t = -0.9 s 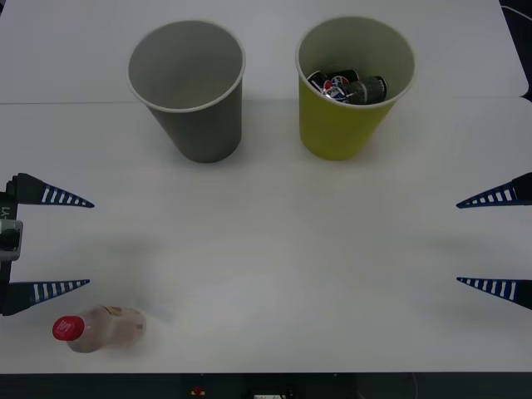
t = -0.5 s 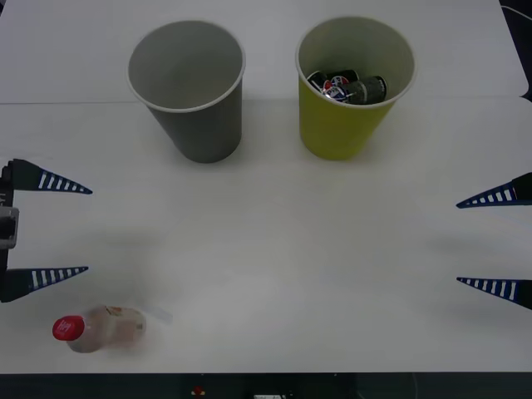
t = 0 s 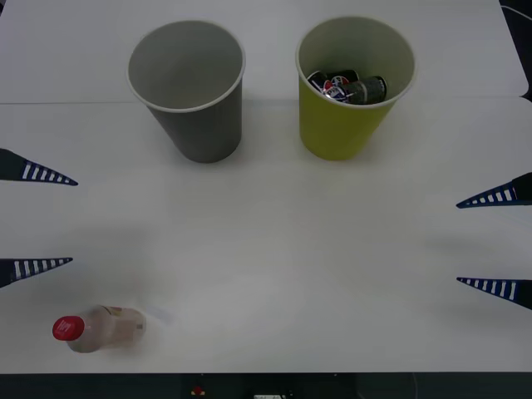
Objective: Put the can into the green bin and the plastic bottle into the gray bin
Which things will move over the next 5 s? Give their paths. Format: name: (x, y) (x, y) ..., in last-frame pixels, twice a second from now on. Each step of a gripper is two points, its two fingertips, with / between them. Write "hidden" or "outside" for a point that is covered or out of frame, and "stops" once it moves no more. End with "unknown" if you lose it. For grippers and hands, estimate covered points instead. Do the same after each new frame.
clear plastic bottle with red cap: (101, 328) (101, 328) (101, 328) (101, 328) (101, 328) (101, 328) (101, 328) (101, 326) (101, 323) (98, 316) (110, 296)
robot's left gripper: (68, 259)/(72, 190) (36, 273)/(51, 204) (19, 284)/(41, 218) (29, 317)/(51, 250) (10, 331)/(35, 265) (55, 356)/(80, 290) (96, 361)/(116, 296) (104, 349)/(117, 307) (115, 337)/(120, 322) (111, 333)/(116, 317) (119, 323)/(124, 307)

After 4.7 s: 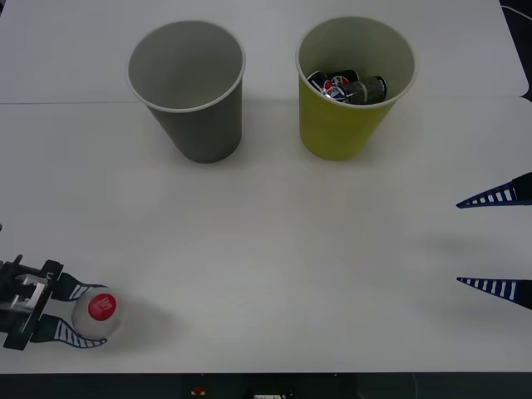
clear plastic bottle with red cap: (97, 313) (116, 288) (135, 262) (153, 234) (147, 162) (141, 90) (149, 39) (169, 25) (179, 66) (186, 112) (187, 114)
robot's left gripper: (110, 331)/(115, 315) (127, 312)/(131, 297) (162, 293)/(163, 277) (168, 253)/(162, 239) (139, 172)/(131, 161) (138, 97)/(129, 88) (163, 46)/(153, 39) (183, 28)/(173, 21) (194, 37)/(162, 8) (177, 57)/(146, 13) (134, 124)/(121, 67)

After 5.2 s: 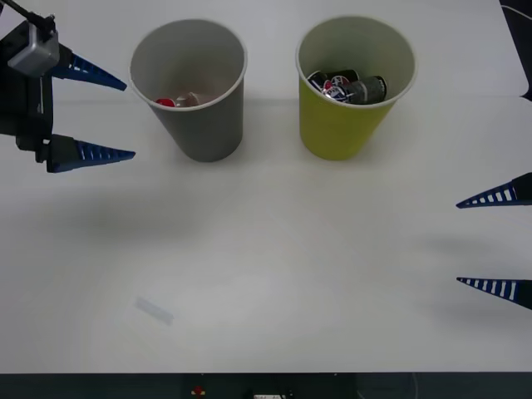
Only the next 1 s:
robot's left gripper: (127, 154)/(119, 92) (105, 220)/(107, 150) (79, 277)/(88, 203)

